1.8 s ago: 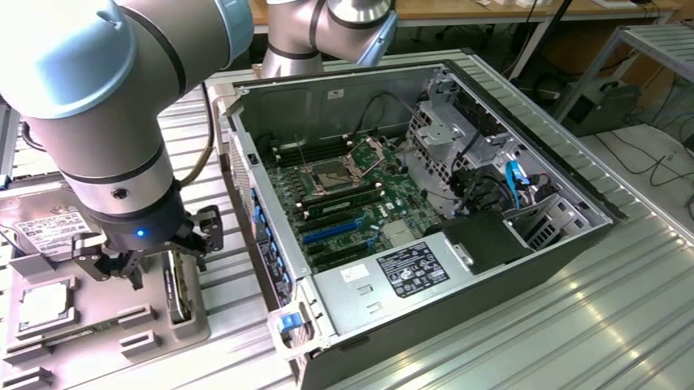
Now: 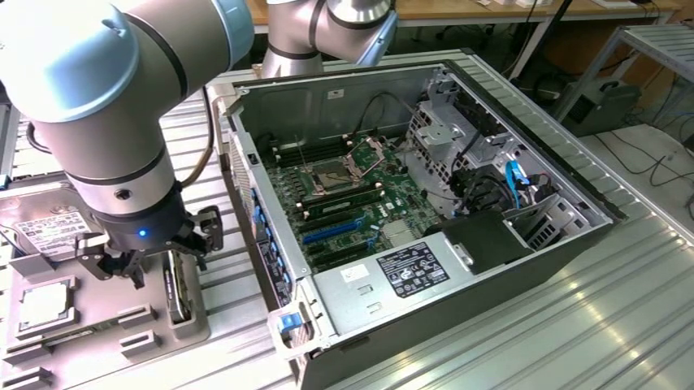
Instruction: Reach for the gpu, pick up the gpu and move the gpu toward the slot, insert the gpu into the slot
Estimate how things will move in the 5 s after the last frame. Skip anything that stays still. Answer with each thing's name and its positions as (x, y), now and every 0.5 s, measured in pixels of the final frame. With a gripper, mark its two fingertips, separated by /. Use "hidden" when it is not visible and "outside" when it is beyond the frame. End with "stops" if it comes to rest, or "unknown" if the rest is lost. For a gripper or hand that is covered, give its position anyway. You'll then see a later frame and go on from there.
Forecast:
gripper: (201, 265)/(144, 281) (201, 266)/(145, 281) (201, 266)/(146, 281) (190, 271)/(160, 280) (188, 272)/(163, 279) (187, 273)/(164, 279) (184, 273)/(167, 278) (183, 274)/(168, 278) (183, 274)/(168, 278) (183, 273)/(167, 278) (180, 267)/(164, 271)

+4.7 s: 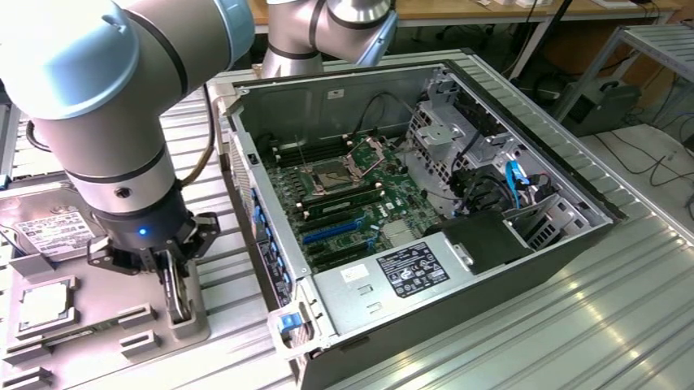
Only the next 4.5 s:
graphics card: (175, 276) (169, 266) (163, 256) (157, 246) (151, 236) (144, 222) (137, 208) (128, 191) (121, 177) (117, 167)
gripper: (182, 272)/(167, 276) (179, 264)/(163, 268) (175, 255)/(158, 259) (171, 245)/(153, 249) (164, 228)/(145, 233) (157, 213)/(137, 218) (152, 200)/(130, 204) (145, 184)/(122, 188) (137, 166)/(112, 170) (135, 161)/(110, 166)

